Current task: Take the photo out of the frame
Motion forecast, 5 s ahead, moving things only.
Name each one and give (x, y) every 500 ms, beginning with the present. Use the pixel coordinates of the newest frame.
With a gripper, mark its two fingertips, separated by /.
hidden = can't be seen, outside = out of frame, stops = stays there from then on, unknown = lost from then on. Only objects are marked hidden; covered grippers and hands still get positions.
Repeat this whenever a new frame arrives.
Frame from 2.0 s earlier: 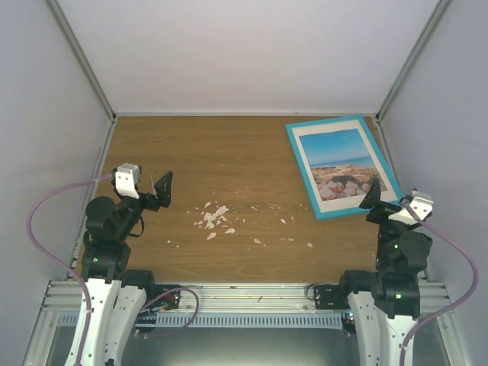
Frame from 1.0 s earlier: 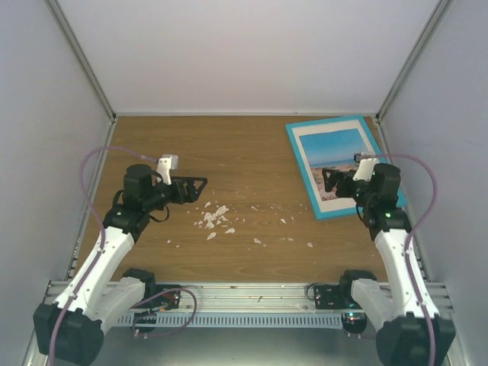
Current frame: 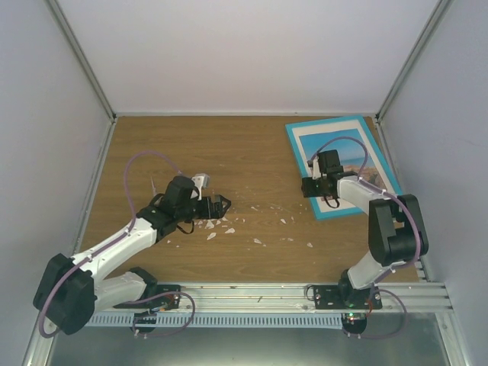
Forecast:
blue picture frame with photo: (342, 164) (339, 165) (308, 173) (286, 176) (286, 176) (281, 176) (271, 176) (263, 177) stops
robot's left gripper: (208, 203)/(231, 203) (209, 207)/(231, 206) (206, 211)/(227, 210) (206, 216)/(227, 213) (221, 216)/(243, 213) (232, 214)/(254, 212) (221, 209)/(242, 210) (207, 201)/(223, 202) (211, 196)/(224, 197) (215, 194)/(224, 195) (214, 193)/(220, 194)
robot's right gripper: (302, 188)/(316, 187) (301, 190)/(308, 188) (271, 201)/(277, 199) (249, 193)/(261, 190) (324, 174)/(344, 180) (317, 186)/(338, 192) (295, 197)/(316, 199) (288, 202)/(310, 202) (288, 203)/(310, 203) (287, 204)/(310, 204) (276, 210)/(300, 203)

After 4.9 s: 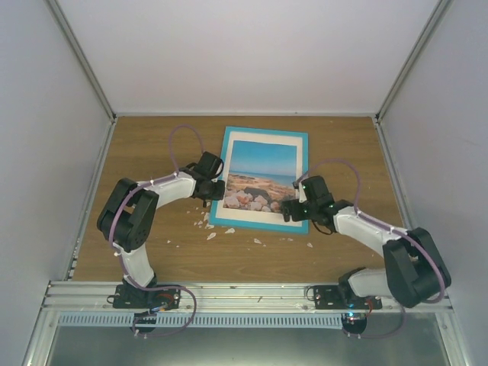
blue picture frame with photo: (262, 178) (256, 183) (252, 185) (252, 186) (250, 188) (244, 185) (237, 168) (249, 138) (273, 145) (269, 167) (258, 175)
robot's left gripper: (215, 193)/(220, 194) (208, 199)/(213, 199) (203, 199)/(209, 199) (203, 200)/(208, 201) (200, 200)/(205, 200) (176, 184)/(186, 181) (155, 174)/(171, 168) (160, 173)/(176, 168) (170, 183)/(184, 177) (180, 200)/(192, 192) (193, 213)/(204, 205)
robot's right gripper: (281, 209)/(305, 204) (254, 230)/(277, 213) (236, 247)/(250, 224) (238, 234)/(250, 218) (244, 227)/(248, 220) (238, 218)/(241, 211) (236, 192)/(240, 186) (260, 148)/(268, 145) (296, 157)/(301, 159) (294, 187)/(295, 192) (283, 198)/(284, 203)

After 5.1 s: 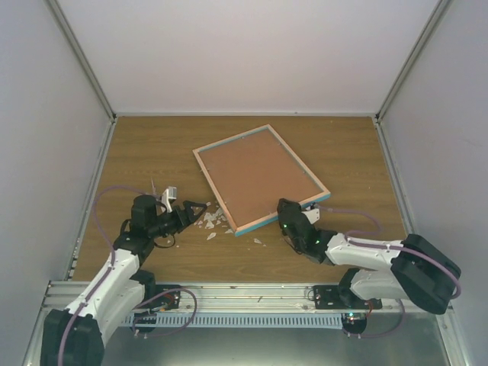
blue picture frame with photo: (257, 176) (254, 184) (253, 186) (253, 186) (253, 186) (250, 192) (246, 199) stops
robot's left gripper: (195, 215)/(206, 207) (202, 220)/(214, 211) (198, 222)/(213, 212) (200, 217)/(219, 207) (204, 215)/(226, 207) (207, 213)/(230, 208) (195, 213)/(221, 210) (151, 206)/(175, 194) (142, 195)/(159, 188) (150, 194)/(158, 192) (158, 192)/(161, 191)
robot's right gripper: (281, 200)/(282, 206) (271, 218)/(277, 231) (267, 215)/(287, 230) (296, 180)/(321, 186) (287, 191)/(310, 192) (281, 211)/(303, 211) (277, 219)/(300, 219) (285, 209)/(309, 209) (287, 208)/(312, 207) (289, 205)/(315, 203) (290, 205)/(316, 202)

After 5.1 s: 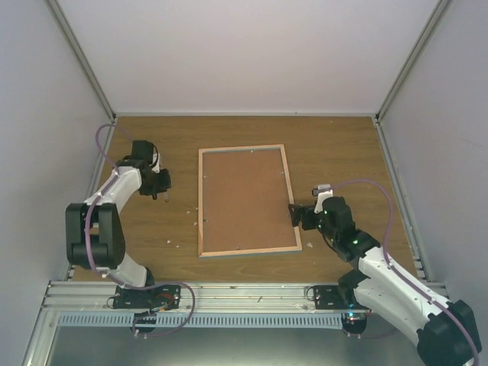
small clear-handled screwdriver: (165, 188) (222, 203) (238, 213) (253, 223) (261, 226) (264, 223) (266, 223) (266, 224) (267, 224) (265, 221) (263, 220)
robot's left gripper: (164, 187)/(167, 187) (221, 201)/(223, 202) (250, 221)/(252, 221) (259, 226)/(261, 227) (261, 226)/(262, 227) (260, 222)/(265, 225) (257, 216)/(271, 227) (262, 219)/(274, 226) (266, 221)/(272, 226) (266, 224)/(269, 225) (255, 219)/(257, 221)
robot's right gripper: (290, 205)/(315, 202) (276, 206)/(297, 198) (267, 203)/(278, 195) (266, 200)/(272, 199) (267, 202)/(269, 202) (269, 200)/(270, 200) (276, 199)/(277, 200) (279, 204)/(279, 204) (279, 206)/(280, 206) (281, 204)/(282, 206) (292, 194)/(301, 197)

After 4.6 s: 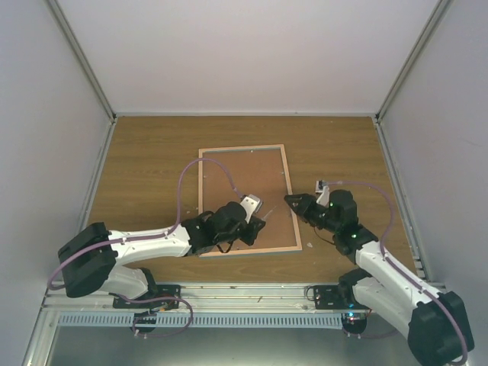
blue picture frame with photo: (246, 199) (246, 199) (245, 199) (241, 200) (237, 201) (237, 201) (237, 201) (236, 201) (236, 202) (236, 203) (236, 206)
robot's left gripper: (261, 222)/(264, 223) (255, 219)/(258, 221) (264, 224)/(267, 226) (266, 230)/(268, 232) (263, 232)/(265, 235) (264, 228)/(266, 230) (264, 228)/(267, 230) (265, 228)/(267, 230) (265, 227)/(267, 229) (265, 226)/(268, 227) (260, 220)/(263, 221)
robot's right gripper: (285, 197)/(289, 201) (293, 195)/(302, 197) (288, 201)/(297, 202) (282, 206)/(288, 206) (280, 207)/(285, 207) stops

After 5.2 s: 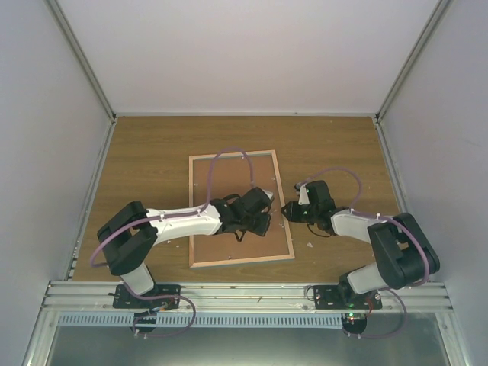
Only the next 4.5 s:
small clear-handled screwdriver: (267, 220) (270, 226) (272, 230) (269, 229) (261, 213) (259, 193) (262, 188) stops
robot's left gripper: (265, 222)/(268, 223) (270, 231)/(273, 233) (270, 235)/(273, 237) (268, 232)/(271, 233) (257, 214)/(260, 215) (257, 197)/(260, 198) (262, 192)/(264, 193) stops
robot's right gripper: (282, 210)/(285, 210) (282, 210)/(286, 211) (282, 210)/(286, 211) (283, 211)/(286, 212) (281, 211)/(292, 211) (279, 202)/(288, 202) (281, 201)/(285, 201) stops

